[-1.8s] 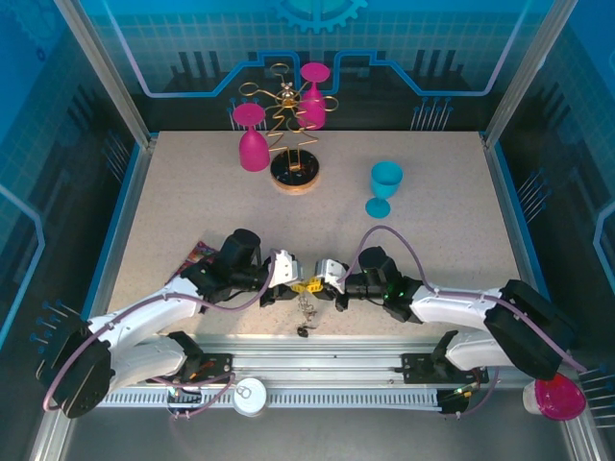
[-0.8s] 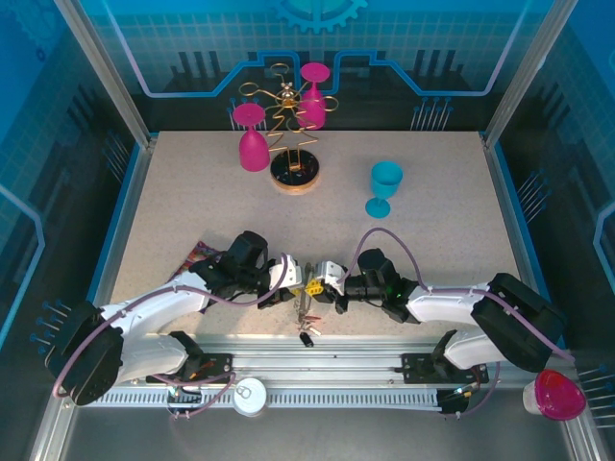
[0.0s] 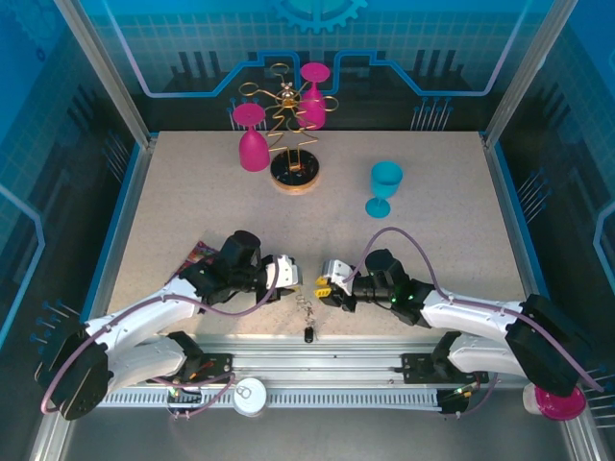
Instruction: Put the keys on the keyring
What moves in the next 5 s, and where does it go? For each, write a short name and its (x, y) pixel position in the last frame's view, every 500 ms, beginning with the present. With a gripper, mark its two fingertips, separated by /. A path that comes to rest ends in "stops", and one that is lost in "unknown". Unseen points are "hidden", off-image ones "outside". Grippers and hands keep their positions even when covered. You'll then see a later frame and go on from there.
large metal keyring with tagged keys: (302, 294) (302, 287) (304, 287) (305, 287) stops
robot's left gripper: (299, 285)/(299, 285) (302, 286)/(302, 286) (305, 285)/(305, 285) (305, 282)/(305, 286) (306, 283)/(306, 283) (309, 277)/(309, 277) (310, 280)/(310, 280) (309, 280)/(309, 285) (299, 269)/(302, 285) (303, 278)/(304, 287) (307, 283)/(307, 284)

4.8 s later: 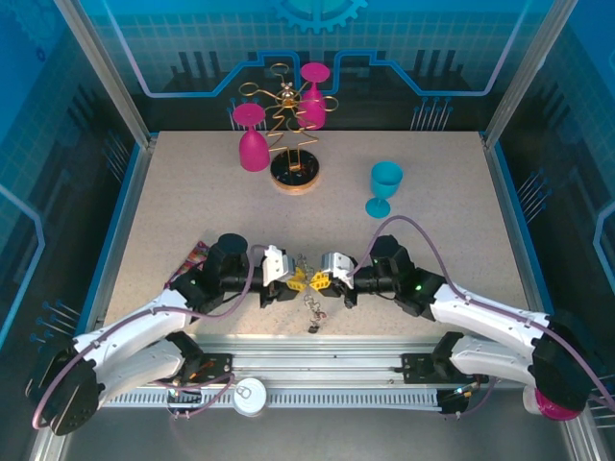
robot's right gripper: (312, 284)/(312, 283) (313, 282)/(313, 278) (315, 286)/(315, 278) (319, 283)/(319, 275) (317, 283)/(318, 276) (321, 276)/(322, 269) (320, 276)/(322, 268) (318, 279)/(319, 274) (317, 283)/(318, 277) stops

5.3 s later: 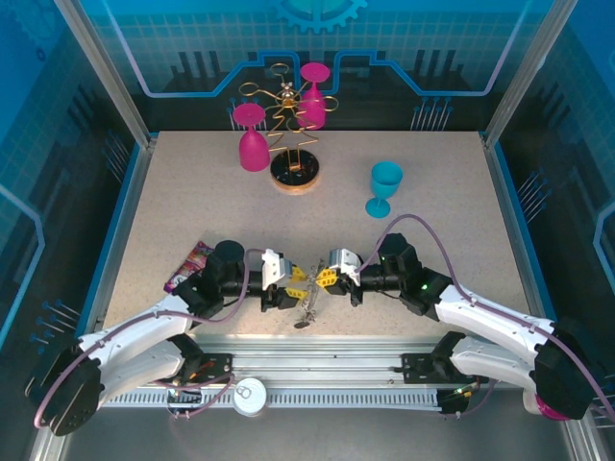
large metal keyring with tagged keys: (312, 289) (311, 283) (316, 284) (316, 281) (313, 288) (312, 290) (311, 292) (302, 270) (290, 262) (288, 272) (290, 279)
robot's left gripper: (306, 279)/(308, 294) (301, 274)/(302, 283) (303, 280)/(303, 281) (310, 283)/(310, 283) (310, 277)/(311, 283) (311, 280)/(311, 287) (310, 285)/(310, 285) (299, 249)/(299, 250) (290, 256)/(290, 256) (289, 269)/(289, 269) (289, 279)/(289, 279)
robot's right gripper: (318, 281)/(318, 280) (317, 277)/(317, 276) (318, 275)/(318, 274) (320, 276)/(320, 275) (319, 282)/(319, 281) (315, 282)/(315, 281) (315, 283)/(315, 282) (321, 276)/(325, 262) (302, 292)/(305, 282) (290, 279)/(295, 268) (301, 292)/(304, 281)

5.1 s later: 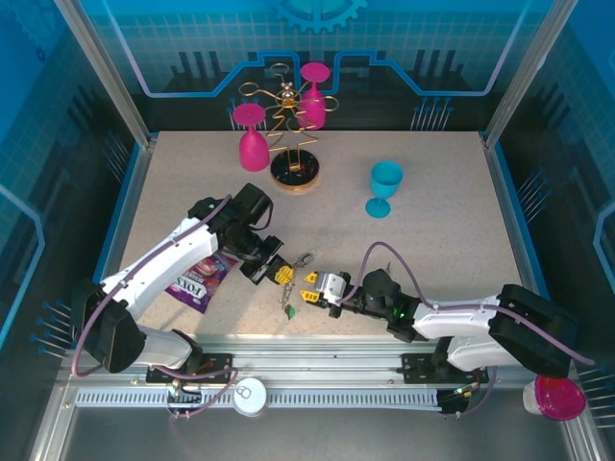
large metal keyring with tagged keys: (291, 281) (290, 302) (293, 302) (293, 301) (292, 300) (293, 299) stops
robot's left gripper: (290, 280)/(290, 279) (287, 302)/(287, 302) (289, 307)/(289, 307) (290, 305)/(291, 304) (290, 305)/(290, 304) (272, 272)/(287, 255) (278, 264)/(286, 273) (291, 288)/(292, 303) (293, 294)/(293, 302) (290, 297)/(290, 308) (290, 293)/(291, 302)
robot's right gripper: (302, 290)/(305, 280) (304, 289)/(306, 283) (300, 310)/(301, 301) (294, 310)/(295, 302) (292, 306)/(292, 304) (296, 302)/(296, 302) (297, 297)/(298, 296) stops

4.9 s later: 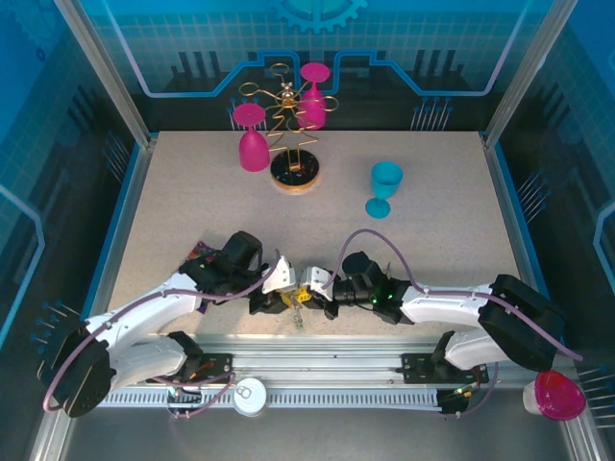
large metal keyring with tagged keys: (296, 297) (296, 294) (295, 291) (297, 288) (297, 288) (299, 290) (304, 294) (308, 298) (313, 309) stops
robot's left gripper: (290, 295)/(291, 304) (291, 296)/(291, 299) (293, 293)/(293, 293) (295, 287)/(295, 287) (297, 287)/(297, 288) (297, 285)/(298, 289) (298, 286)/(298, 286) (308, 297)/(308, 297) (311, 309)/(311, 309) stops
robot's right gripper: (298, 297)/(298, 296) (297, 297)/(298, 297) (307, 290)/(309, 282) (302, 291)/(304, 283) (300, 288)/(301, 283) (301, 288)/(301, 288) (308, 284)/(312, 269) (373, 262)/(387, 260) (378, 272)/(392, 272) (379, 271)/(387, 271) (392, 269)/(393, 269)

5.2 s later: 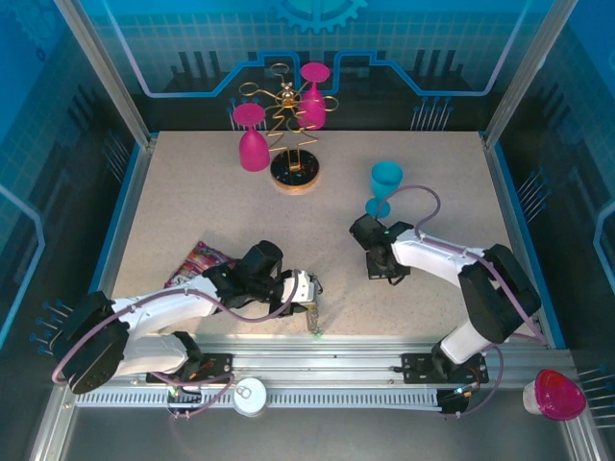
large metal keyring with tagged keys: (312, 305) (311, 305) (311, 305) (311, 305) (311, 305) (311, 305) (309, 299) (308, 292) stops
key with yellow tag: hidden hidden hidden hidden hidden hidden hidden (331, 296) (324, 295) (320, 298) (318, 299)
robot's right gripper: (389, 270)/(390, 270) (395, 273)/(408, 274) (393, 271)/(405, 271) (395, 271)/(402, 271) (397, 271)/(400, 271) (396, 269)/(397, 269) (348, 280)/(349, 280) (338, 291)/(338, 291) (325, 295)/(325, 295) (320, 298)/(321, 298) (318, 296)/(318, 296)

